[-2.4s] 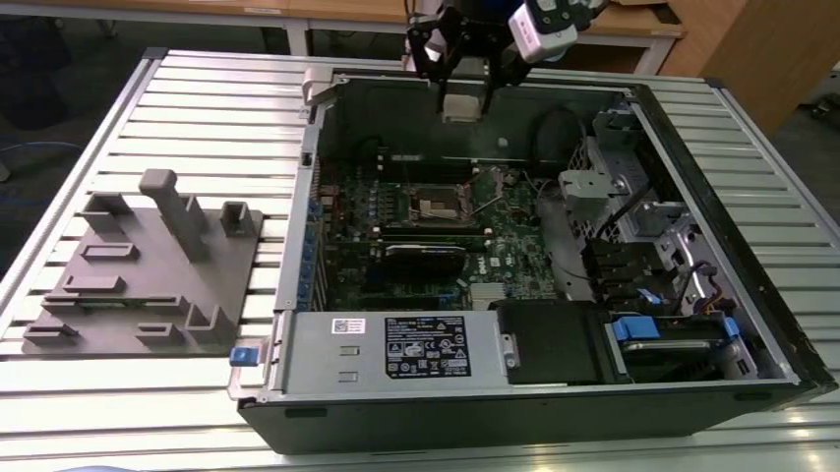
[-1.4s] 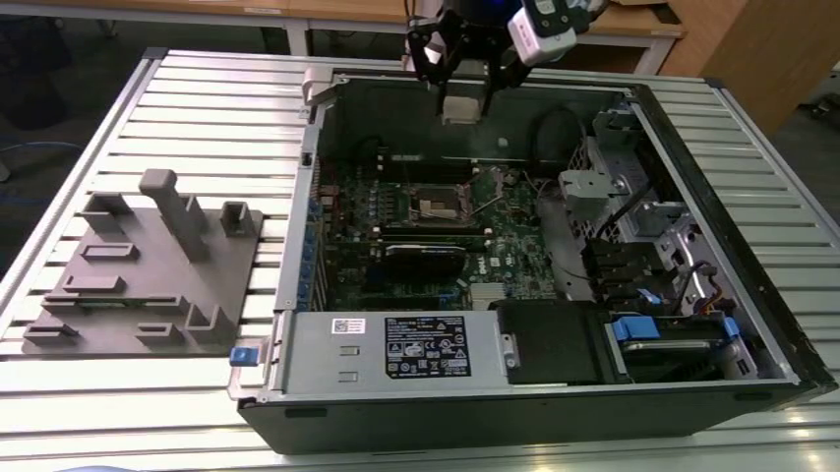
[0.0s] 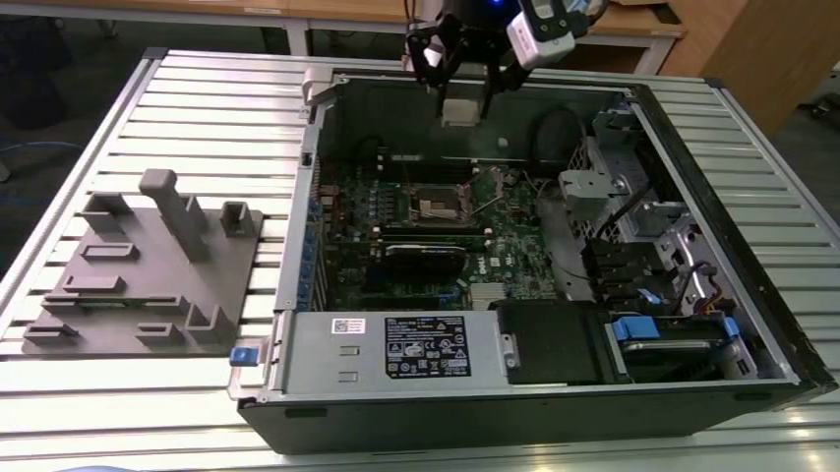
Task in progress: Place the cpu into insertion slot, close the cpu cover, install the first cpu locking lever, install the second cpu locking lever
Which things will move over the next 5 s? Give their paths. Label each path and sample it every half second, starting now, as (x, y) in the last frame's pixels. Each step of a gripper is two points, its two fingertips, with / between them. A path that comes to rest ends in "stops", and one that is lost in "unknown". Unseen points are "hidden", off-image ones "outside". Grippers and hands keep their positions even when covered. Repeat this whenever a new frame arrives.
silver square CPU: (459, 113) (459, 114) (459, 115) (458, 116) (458, 116) (458, 119) (458, 120) (458, 123) (457, 126) stops
gripper: (478, 116)/(440, 113) (478, 117)/(440, 114) (478, 118)/(440, 115) (478, 118)/(440, 116) (477, 119)/(440, 116) (476, 123)/(439, 121) (476, 124)/(439, 121) (476, 126)/(439, 123) (474, 130)/(438, 128) stops

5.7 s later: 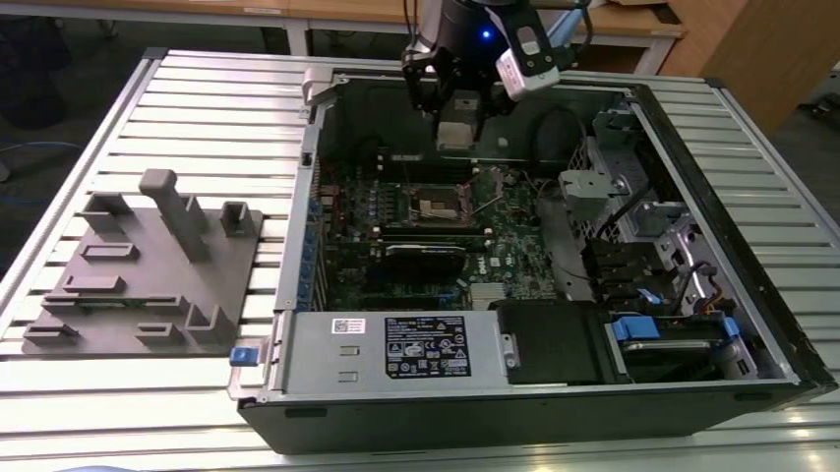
silver square CPU: (454, 135) (454, 137) (453, 139) (452, 141) (451, 142) (451, 144) (450, 147) (449, 149) (448, 152) stops
gripper: (472, 139)/(436, 136) (471, 141)/(435, 138) (470, 142)/(434, 140) (470, 144)/(434, 142) (469, 146)/(433, 143) (469, 147)/(433, 145) (468, 149)/(432, 147) (467, 152)/(431, 150) (466, 155)/(430, 153) stops

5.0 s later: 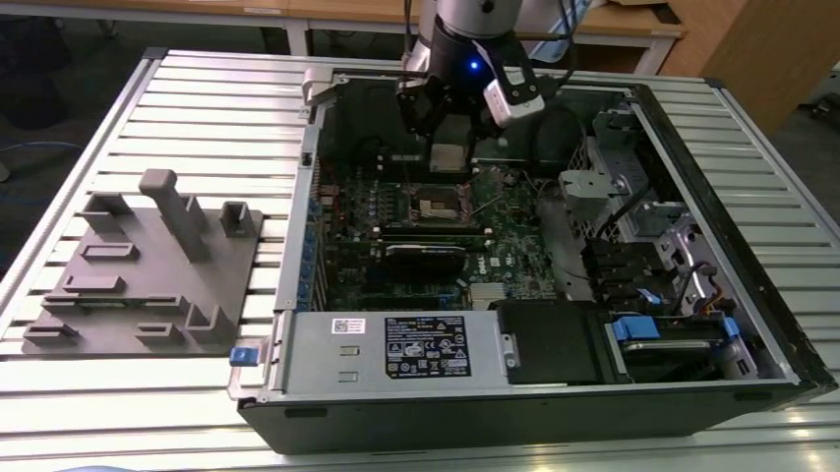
silver square CPU: (446, 157) (446, 158) (445, 160) (444, 162) (443, 164) (442, 167) (440, 170) (439, 172) stops
gripper: (464, 160)/(429, 158) (463, 162)/(428, 160) (462, 164)/(428, 161) (462, 165)/(427, 163) (460, 167)/(426, 165) (459, 170)/(425, 168) (457, 173)/(423, 171) (456, 175)/(422, 173) stops

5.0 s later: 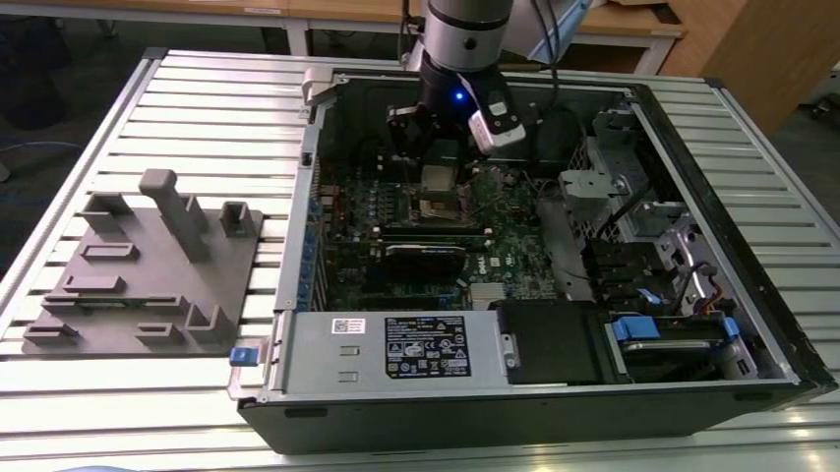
silver square CPU: (437, 178) (436, 180) (436, 181) (435, 184) (434, 186) (433, 187) (432, 190) (431, 193) stops
gripper: (454, 181)/(420, 179) (453, 183)/(419, 181) (452, 184)/(419, 182) (451, 186)/(418, 185) (450, 188)/(417, 187) (449, 191)/(416, 189) (448, 193)/(415, 192) (446, 196)/(414, 195) stops

